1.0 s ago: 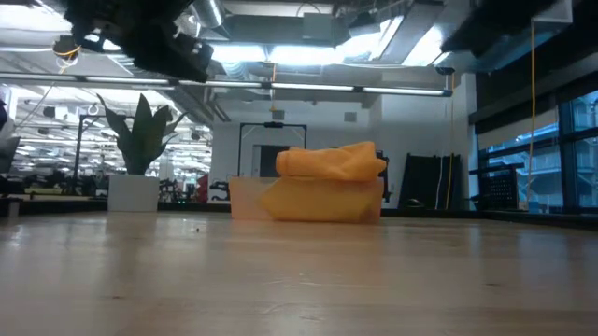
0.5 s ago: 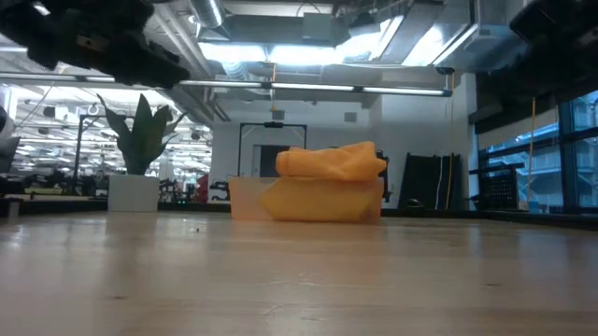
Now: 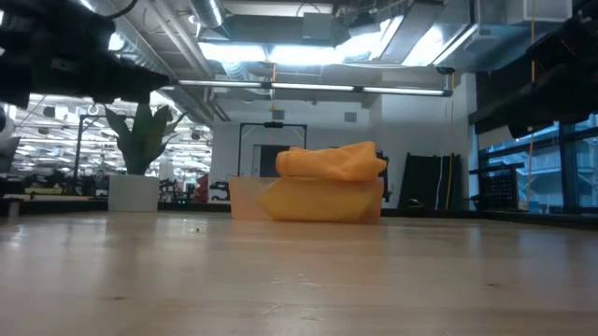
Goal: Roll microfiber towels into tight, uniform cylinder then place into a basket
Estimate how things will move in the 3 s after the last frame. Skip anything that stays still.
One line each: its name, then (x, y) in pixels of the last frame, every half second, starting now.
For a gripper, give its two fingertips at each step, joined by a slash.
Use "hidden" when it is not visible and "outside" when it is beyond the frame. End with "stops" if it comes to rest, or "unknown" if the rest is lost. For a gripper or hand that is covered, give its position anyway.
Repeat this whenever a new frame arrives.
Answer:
robot's left gripper: (166, 77)/(166, 77) (165, 90)/(165, 89) (171, 95)/(170, 95) stops

